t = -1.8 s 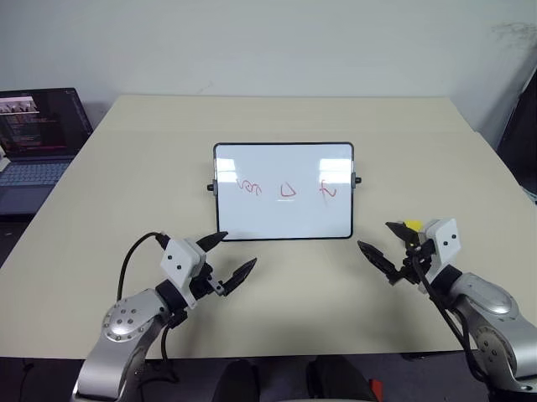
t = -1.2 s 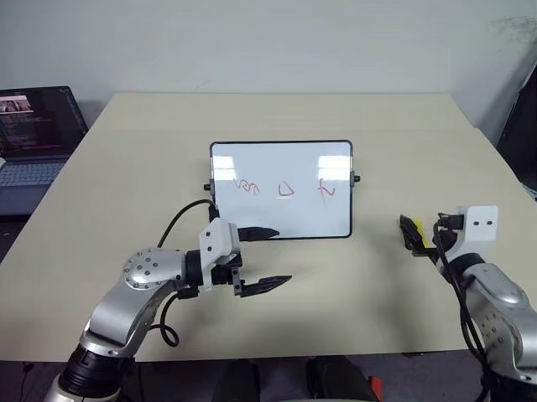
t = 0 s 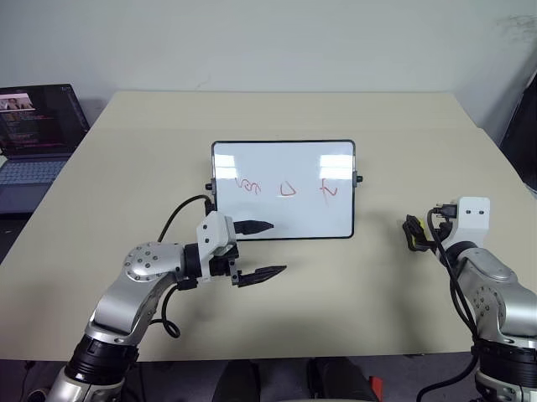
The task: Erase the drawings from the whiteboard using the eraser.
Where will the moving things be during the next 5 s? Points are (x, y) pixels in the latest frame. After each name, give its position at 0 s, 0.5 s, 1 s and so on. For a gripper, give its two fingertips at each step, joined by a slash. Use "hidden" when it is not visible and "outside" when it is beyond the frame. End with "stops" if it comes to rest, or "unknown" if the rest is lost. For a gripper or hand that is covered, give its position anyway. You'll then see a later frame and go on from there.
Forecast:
yellow and black eraser: (416, 232) (417, 231) (419, 229) (416, 228) (352, 214) (285, 194) (248, 178) (250, 183) (244, 203) hidden hidden
left gripper: (274, 226)/(287, 266) (273, 228)/(286, 268) (272, 229)/(284, 270) (268, 232)/(283, 271) (220, 226)/(244, 255) (202, 214)/(229, 241) (207, 211)/(232, 241) (211, 214)/(235, 243) (214, 215)/(237, 245) (214, 216)/(238, 246) (217, 217)/(241, 247)
right gripper: (407, 215)/(441, 213) (401, 223)/(429, 218) (406, 223)/(425, 219) (404, 221)/(422, 217) (332, 212)/(352, 203) (272, 198)/(289, 185) (241, 184)/(253, 171) (244, 192)/(253, 176) (240, 211)/(245, 194) (235, 195)/(240, 178) (233, 188)/(239, 172)

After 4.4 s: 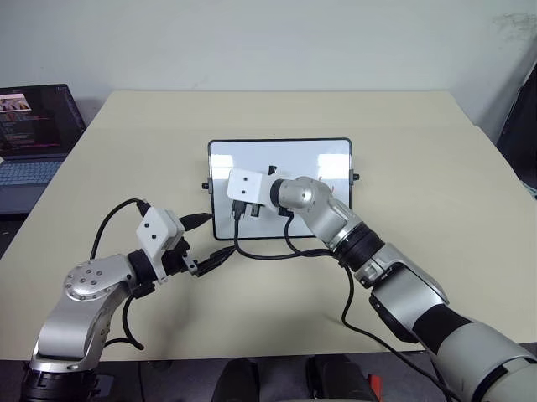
yellow and black eraser: hidden hidden hidden (254, 187) hidden hidden hidden (268, 190) (309, 201) (306, 201) (274, 181)
left gripper: (213, 215)/(237, 245) (216, 217)/(240, 247) (222, 218)/(244, 248) (225, 217)/(247, 248) (227, 218)/(249, 248) (228, 218)/(250, 249) (230, 218)/(251, 249) (230, 218)/(252, 248) (227, 204)/(251, 234) (225, 200)/(249, 229) (222, 201)/(246, 229)
right gripper: (236, 197)/(241, 180) (232, 188)/(237, 172) (239, 188)/(245, 171) (252, 197)/(256, 180) (259, 202)/(263, 185) (263, 196)/(266, 179) (263, 196)/(266, 179) (261, 197)/(269, 181) (294, 203)/(312, 192) (293, 203)/(310, 192) (266, 187)/(279, 174)

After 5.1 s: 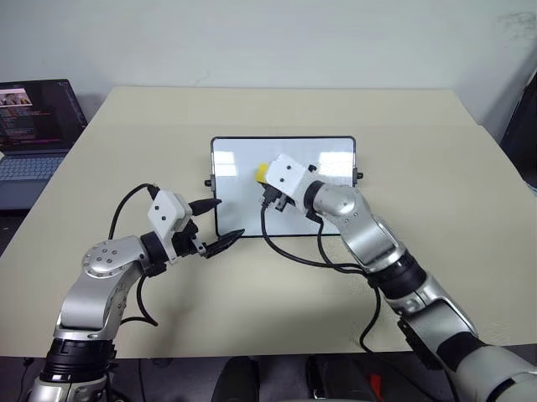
yellow and black eraser: (268, 177) (272, 173) (281, 169) (300, 172) (294, 175) (287, 179) (294, 176) (296, 193) (298, 197) (308, 183) (340, 222)
left gripper: (222, 201)/(245, 229) (224, 202)/(247, 231) (227, 204)/(249, 234) (231, 204)/(253, 234) (233, 203)/(254, 234) (234, 203)/(255, 234) (235, 203)/(256, 234) (238, 204)/(258, 236) (239, 204)/(258, 236) (242, 204)/(261, 236) (248, 198)/(268, 230)
right gripper: (260, 183)/(273, 170) (265, 180)/(277, 166) (275, 176)/(286, 162) (292, 178)/(305, 165) (287, 183)/(299, 168) (280, 186)/(292, 172) (287, 184)/(297, 169) (290, 201)/(298, 185) (292, 205)/(301, 189) (297, 188)/(313, 175) (325, 224)/(344, 213)

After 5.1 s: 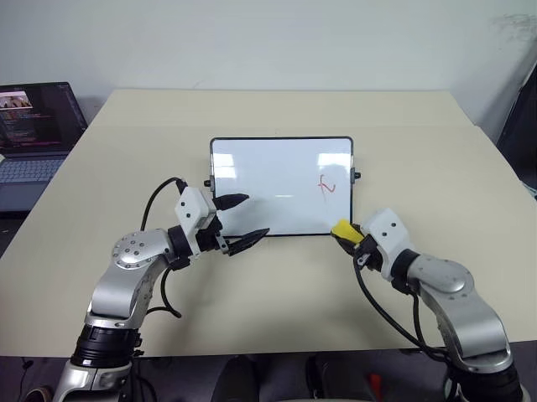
yellow and black eraser: (347, 233) (344, 222) (339, 205) (335, 194) (332, 193) (325, 187) (334, 204) (363, 216) (392, 228) stops
left gripper: (249, 196)/(270, 229) (254, 199)/(273, 232) (257, 204)/(274, 237) (259, 208)/(276, 241) (260, 209)/(277, 242) (260, 209)/(277, 242) (268, 211)/(283, 245) (287, 215)/(297, 254) (305, 220)/(311, 263) (300, 221)/(307, 263) (191, 205)/(226, 220)
right gripper: (331, 234)/(351, 224) (330, 223)/(348, 213) (327, 207)/(344, 196) (325, 198)/(340, 186) (322, 197)/(337, 186) (315, 190)/(330, 178) (323, 207)/(339, 195) (352, 215)/(369, 207) (381, 223)/(399, 218) (375, 221)/(405, 214) (327, 250)/(358, 229)

